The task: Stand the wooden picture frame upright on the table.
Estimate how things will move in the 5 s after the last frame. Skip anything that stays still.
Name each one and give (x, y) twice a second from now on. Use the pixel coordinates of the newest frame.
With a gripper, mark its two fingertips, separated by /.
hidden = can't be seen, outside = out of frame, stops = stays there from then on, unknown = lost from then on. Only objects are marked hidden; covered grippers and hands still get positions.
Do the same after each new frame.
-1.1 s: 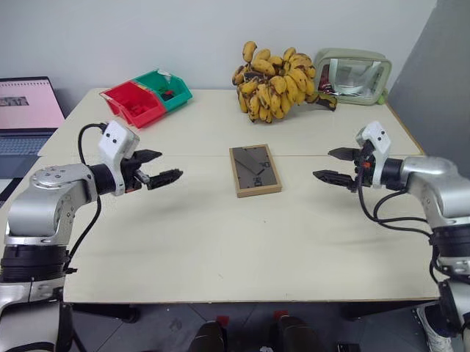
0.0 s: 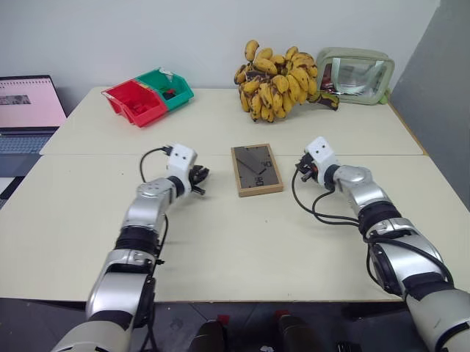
wooden picture frame: (256, 169) (249, 183) (240, 199) (235, 212) (240, 212) (243, 214) (243, 219) (238, 219) (238, 219) (235, 220) (232, 222)
left gripper: (204, 168)/(209, 171) (212, 194)/(214, 196) (209, 222)/(211, 224) (207, 241)/(208, 243) (212, 226)/(213, 228) (217, 220)/(218, 223) (217, 227)/(218, 229) (204, 233)/(208, 231) (211, 234)/(216, 229) (220, 235)/(225, 230) (227, 238)/(233, 234)
right gripper: (300, 162)/(297, 165) (286, 180)/(285, 182) (276, 200)/(275, 203) (267, 215)/(267, 217) (268, 214)/(268, 217) (272, 221)/(271, 223) (281, 221)/(280, 223) (282, 201)/(281, 203) (269, 210)/(268, 212) (263, 209)/(262, 211) (263, 207)/(263, 209)

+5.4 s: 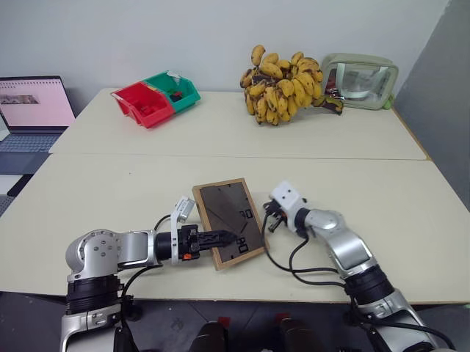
wooden picture frame: (230, 223) (226, 203) (227, 182) (231, 176) (236, 182) (241, 185) (251, 183) (256, 191) (256, 189) (250, 183) (239, 179)
left gripper: (234, 241)/(239, 237) (228, 223)/(231, 220) (224, 205)/(226, 202) (226, 200)/(229, 198) (230, 205)/(233, 204) (235, 207)/(238, 205) (245, 205)/(249, 202) (248, 212)/(253, 210) (241, 209)/(252, 203) (216, 195)/(231, 195) (200, 194)/(221, 204)
right gripper: (264, 205)/(263, 207) (260, 178)/(255, 193) (237, 158)/(228, 189) (229, 154)/(224, 197) (271, 167)/(267, 206) (285, 162)/(283, 199) (271, 154)/(268, 182) (267, 160)/(269, 176) (267, 161)/(270, 168) (261, 170)/(261, 178) (248, 185)/(245, 193)

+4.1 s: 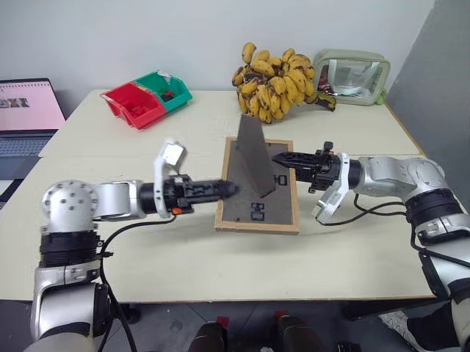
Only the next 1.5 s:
wooden picture frame: (258, 186) (247, 182) (236, 178) (230, 176)
left gripper: (229, 195)/(239, 188) (213, 195)/(229, 197) (197, 194)/(219, 205) (187, 194)/(213, 212)
right gripper: (272, 158)/(274, 165) (259, 173)/(258, 181) (246, 188)/(242, 197) (238, 197)/(233, 209)

